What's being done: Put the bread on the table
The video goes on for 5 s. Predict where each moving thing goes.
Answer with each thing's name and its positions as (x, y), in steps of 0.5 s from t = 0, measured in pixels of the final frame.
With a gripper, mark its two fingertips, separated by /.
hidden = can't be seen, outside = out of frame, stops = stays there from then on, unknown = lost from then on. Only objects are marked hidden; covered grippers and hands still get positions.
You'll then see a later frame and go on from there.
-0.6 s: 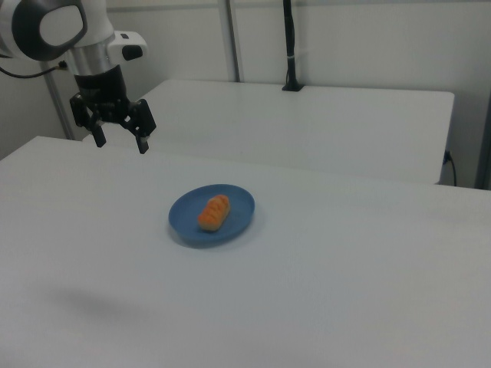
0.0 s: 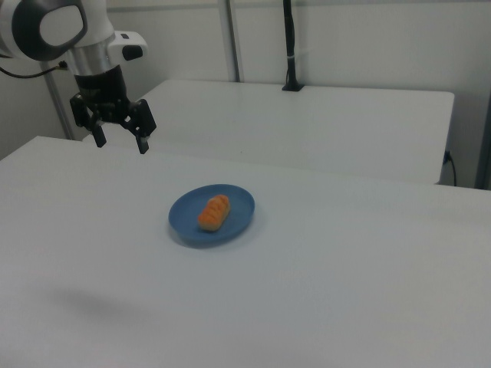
orange braided bread: (214, 213) (214, 213) (214, 213) (214, 213) (214, 213) (214, 212) (214, 209) (215, 206) (210, 194) (199, 169) (173, 184)
gripper: (144, 152)/(105, 146) (151, 161)/(113, 156) (189, 163)/(155, 159) (205, 179)/(174, 173) (217, 199)/(188, 192) (226, 209)/(198, 205) (226, 214)/(204, 211) (220, 213)/(212, 211) (218, 192)/(210, 191) (207, 169)/(199, 168) (174, 165)/(164, 164)

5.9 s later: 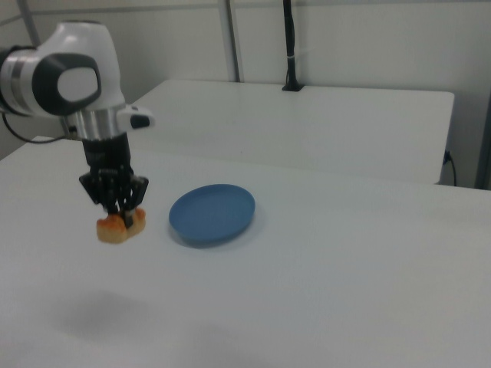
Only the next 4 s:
orange braided bread: (121, 225) (124, 260) (126, 290) (130, 290) (134, 290) stops
gripper: (130, 224)/(119, 223) (120, 283)/(109, 281) (137, 290)/(127, 288) (149, 293)/(128, 289) (154, 286)/(121, 278) (145, 205)/(112, 198) (126, 160)/(94, 147) (141, 147)/(106, 138) (158, 149)/(120, 146)

